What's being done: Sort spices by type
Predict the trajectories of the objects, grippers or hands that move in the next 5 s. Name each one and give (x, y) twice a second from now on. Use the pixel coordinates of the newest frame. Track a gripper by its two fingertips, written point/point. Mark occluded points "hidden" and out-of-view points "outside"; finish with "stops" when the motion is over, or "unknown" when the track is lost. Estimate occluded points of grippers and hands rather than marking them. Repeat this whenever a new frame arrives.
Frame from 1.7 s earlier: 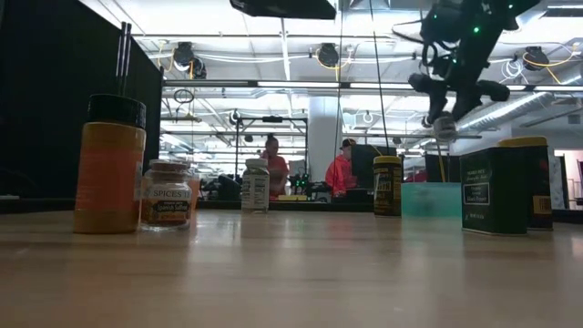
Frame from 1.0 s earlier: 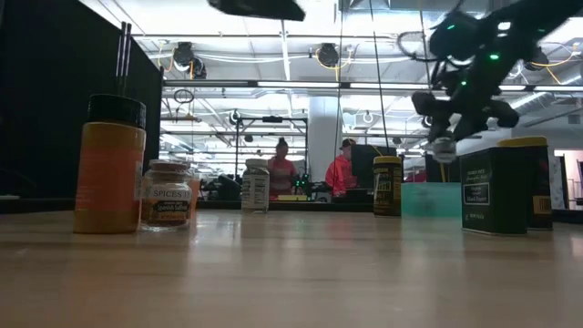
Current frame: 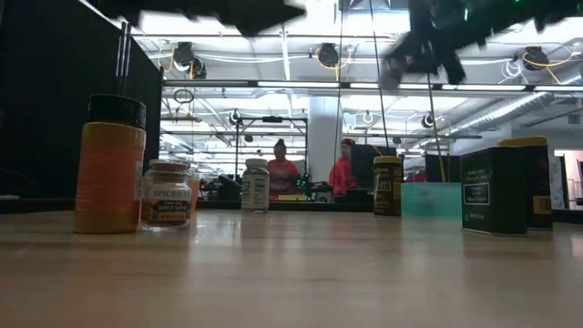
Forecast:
small clear glass spice jar: (392, 73) (375, 47) (359, 21) (353, 14) (354, 26) (363, 47) (369, 18) (377, 17) (408, 59) (437, 121) (443, 170)
robot's left gripper: (307, 10)/outside (343, 34)/(356, 16) (350, 20)/(366, 1) (354, 23)/(364, 13) (357, 39)/(365, 32) (361, 60)/(364, 56) (368, 35)/(371, 28) (371, 23)/(373, 14) (360, 59)/(369, 45) (351, 78)/(364, 66) (348, 84)/(361, 75)
robot's right gripper: (382, 63)/(390, 72) outside/(360, 3) outside/(349, 7) outside/(349, 6) outside/(356, 20) outside/(383, 0) outside/(369, 12) outside/(372, 8) (400, 35)/(401, 42) (433, 118)/(444, 118) (434, 167)/(446, 167)

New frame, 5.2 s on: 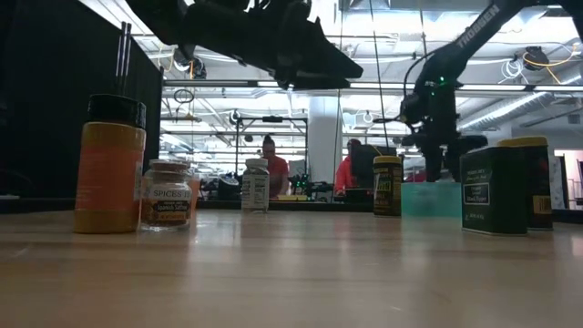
small clear glass spice jar: (443, 188) (440, 199) stops
robot's left gripper: (348, 84)/(361, 74) (348, 83)/(361, 74) (348, 83)/(361, 74) (345, 75)/(357, 60) (257, 42)/(261, 4) (124, 66)/(86, 27) (161, 76)/(135, 55) (323, 55)/(334, 42) (377, 111)/(398, 107) (379, 149)/(402, 147) (380, 162)/(402, 162)
robot's right gripper: (438, 179)/(450, 179) (434, 194)/(449, 195) (426, 180)/(444, 182) (391, 63)/(401, 74) outside outside outside outside/(405, 0) outside outside outside

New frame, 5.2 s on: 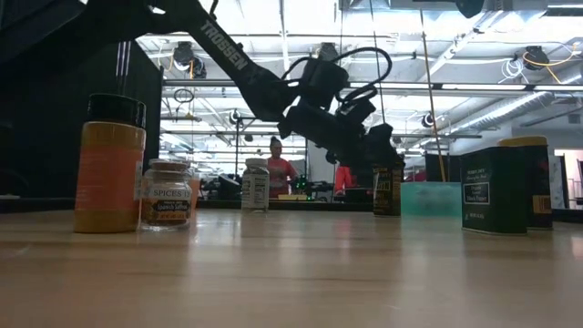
robot's left gripper: (381, 166)/(404, 166) (384, 161)/(402, 162) (386, 149)/(402, 147) outside outside outside outside outside outside outside outside
robot's right gripper: outside outside outside outside outside outside/(363, 2) outside outside outside outside outside

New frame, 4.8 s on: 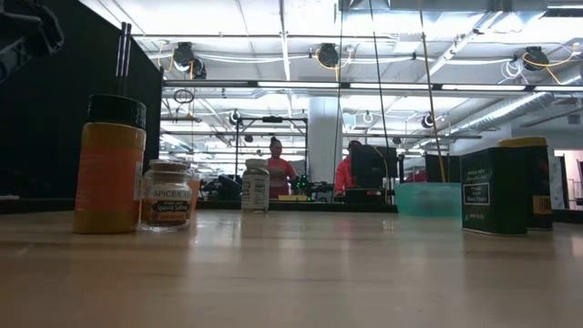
robot's left gripper: outside outside outside outside outside outside outside outside outside (192, 47)/(175, 20) (187, 23)/(180, 7)
robot's right gripper: outside outside outside outside outside outside outside outside outside (338, 19)/(355, 36) (322, 10)/(337, 29)

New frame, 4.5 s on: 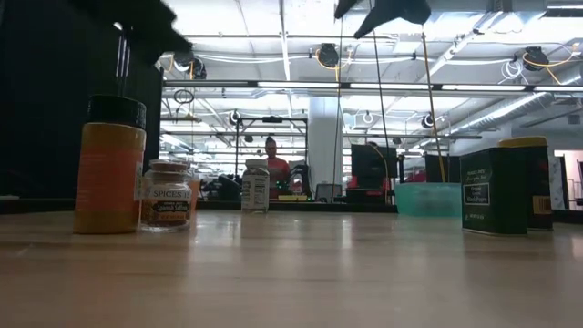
robot's left gripper: (192, 47)/(175, 20) (187, 23)/(180, 7) (193, 28)/(192, 18) (195, 28)/(196, 21) (196, 27)/(197, 21) (196, 26)/(197, 21) (195, 32)/(196, 27) (196, 32)/(196, 28) (197, 30)/(197, 26) (205, 17)/(207, 10) (208, 12)/(210, 3)
robot's right gripper: (338, 19)/(355, 36) (322, 10)/(337, 29) (412, 43)/(427, 56) (470, 66)/(494, 73) (467, 107)/(506, 116) (487, 152)/(527, 155) (473, 175)/(506, 179) (465, 139)/(481, 143) outside outside outside

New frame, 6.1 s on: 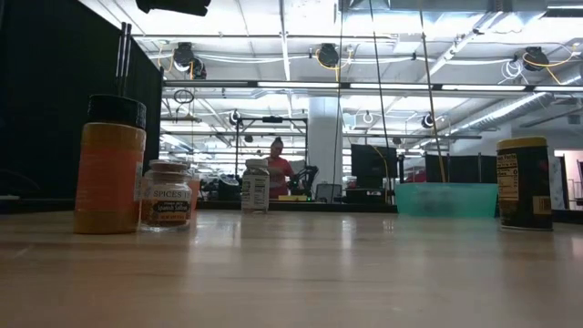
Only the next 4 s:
robot's left gripper: (208, 12)/(210, 3) (208, 12)/(210, 3) (208, 12)/(210, 3) (208, 12)/(210, 3) (209, 11)/(210, 1) (226, 7)/outside outside (205, 50)/(196, 28) (189, 117)/(177, 106)
robot's right gripper: outside outside outside outside outside (524, 97)/(524, 97) (456, 91)/(456, 91) (372, 31)/(372, 31) outside

